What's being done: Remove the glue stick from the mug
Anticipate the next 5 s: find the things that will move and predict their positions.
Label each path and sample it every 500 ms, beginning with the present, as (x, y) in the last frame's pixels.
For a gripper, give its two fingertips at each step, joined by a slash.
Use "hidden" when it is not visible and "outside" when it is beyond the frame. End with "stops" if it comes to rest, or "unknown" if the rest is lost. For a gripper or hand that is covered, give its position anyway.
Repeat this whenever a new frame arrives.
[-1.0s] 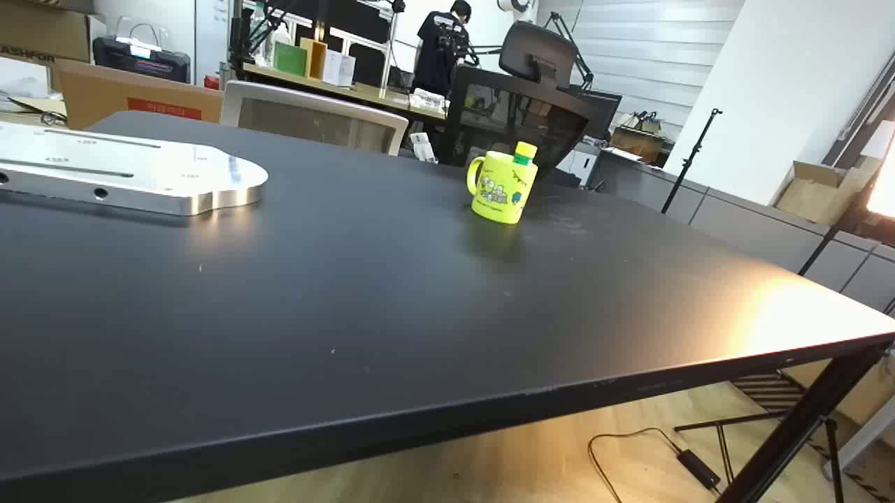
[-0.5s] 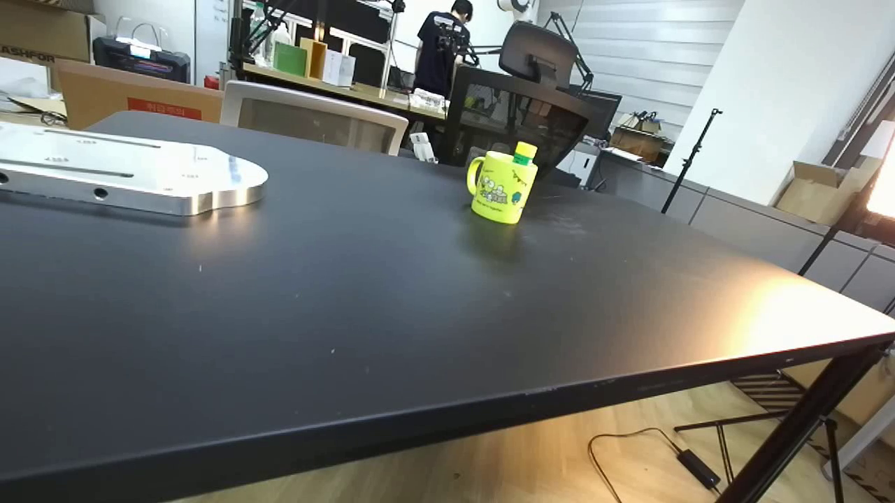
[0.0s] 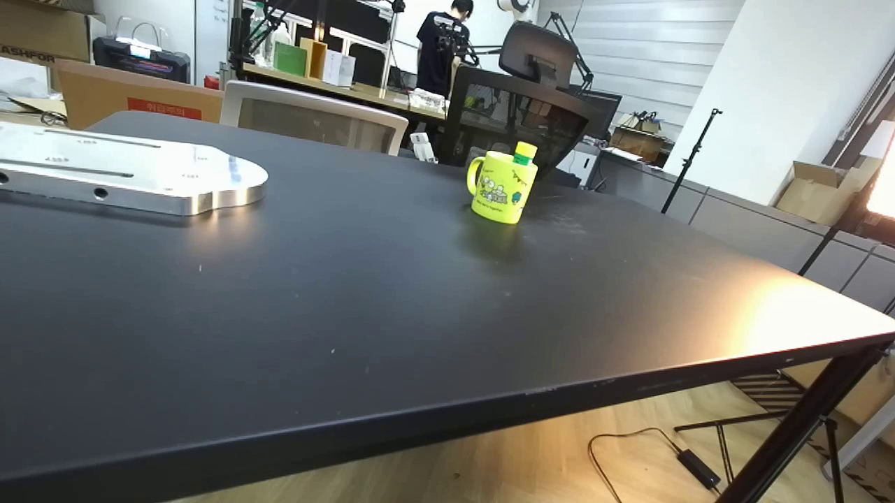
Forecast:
gripper: outside outside (754, 92)/(740, 73) (727, 94)/(713, 77) (676, 95)/(659, 83) (581, 98)/(561, 87) (542, 125)/(520, 116) (533, 146)/(509, 137) (536, 154)/(513, 144) (538, 155)/(516, 148) (532, 159)/(519, 156)

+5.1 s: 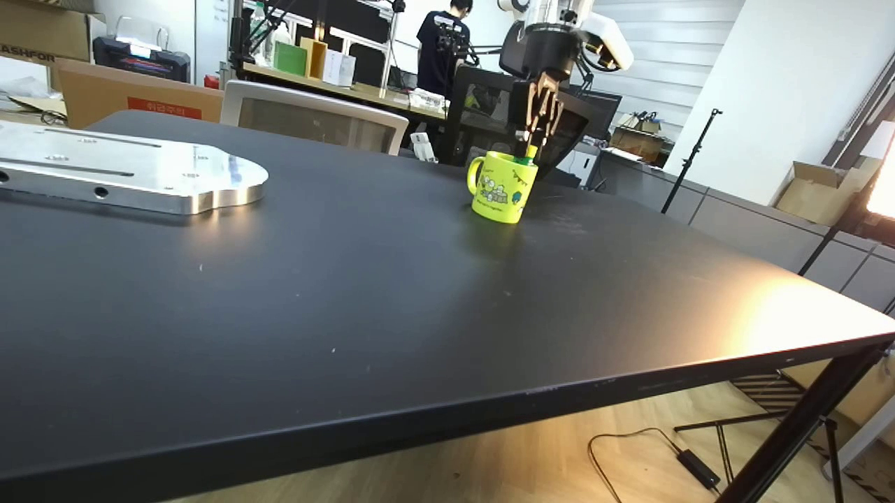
green and yellow glue stick: (515, 180) (525, 163) (561, 94) (624, 110) (684, 176) (695, 216) (692, 233) (691, 240) stops
gripper: (531, 160)/(519, 157) (539, 145)/(531, 142) (579, 76)/(572, 71) (645, 88)/(639, 83) (707, 155)/(701, 153) (715, 196)/(707, 195) (711, 214)/(703, 214) (710, 221)/(701, 221) (710, 221)/(701, 221) (715, 218)/(698, 217) (720, 200)/(696, 197)

